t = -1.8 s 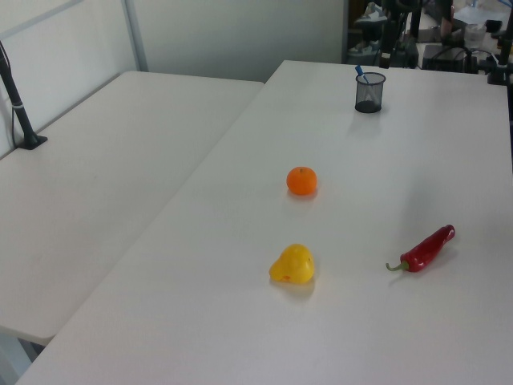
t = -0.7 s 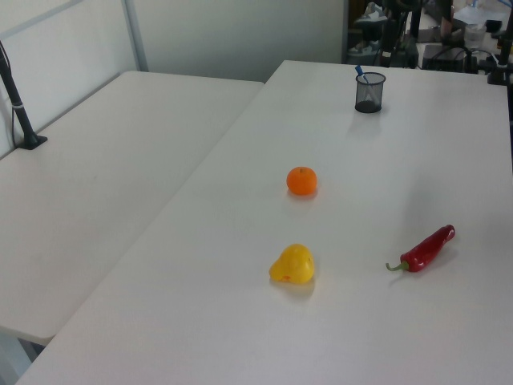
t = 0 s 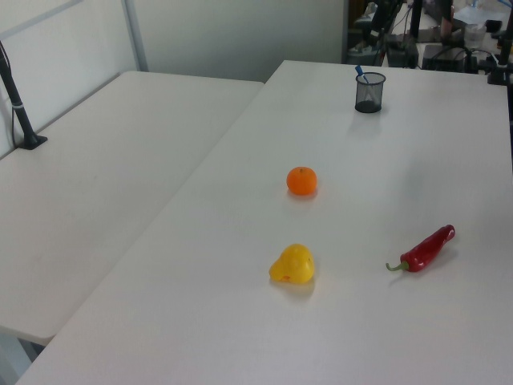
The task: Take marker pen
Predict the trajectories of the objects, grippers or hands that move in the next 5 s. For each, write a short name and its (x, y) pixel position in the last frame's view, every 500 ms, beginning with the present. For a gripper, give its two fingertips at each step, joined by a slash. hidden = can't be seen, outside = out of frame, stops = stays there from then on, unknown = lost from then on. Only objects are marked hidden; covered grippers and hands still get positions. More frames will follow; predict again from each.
blue and white marker pen: (367, 86) (367, 86) (367, 86) (367, 86) (367, 86) (367, 86) (367, 86) (367, 86) (367, 86) (366, 84) (364, 58)
gripper: (382, 31)/(371, 44) (381, 18)/(364, 29) (385, 22)/(365, 33) (379, 46)/(360, 56) (374, 56)/(359, 64) (368, 61)/(355, 67) (363, 63)/(351, 70) (360, 66)/(351, 71) (357, 68)/(353, 70) (356, 65)/(352, 67) (356, 36)/(352, 38)

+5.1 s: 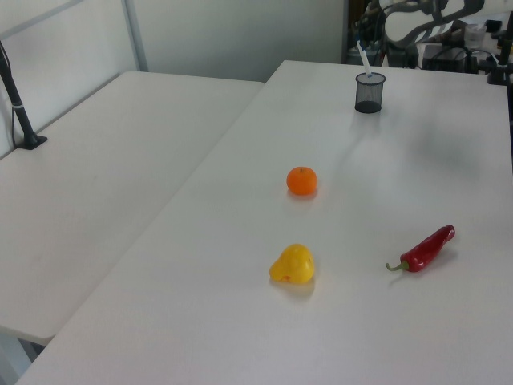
blue and white marker pen: (363, 55) (364, 23) (359, 29) (373, 61) (377, 112) (369, 157) (346, 188) (338, 202) (334, 208) stops
gripper: (356, 30)/(352, 32) outside outside (352, 41)/(349, 42) (350, 97)/(347, 99) (339, 144)/(337, 147) (317, 173)/(316, 176) (308, 190)/(306, 193) (307, 189)/(303, 196) (311, 180)/(301, 195) (323, 156)/(311, 169)

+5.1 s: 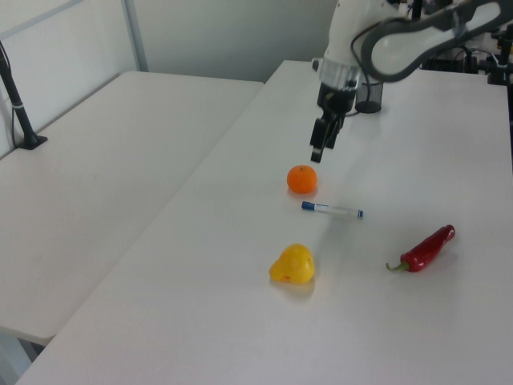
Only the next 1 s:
gripper: (327, 149)/(315, 162) (375, 88)/(360, 97) (412, 48)/(394, 55)

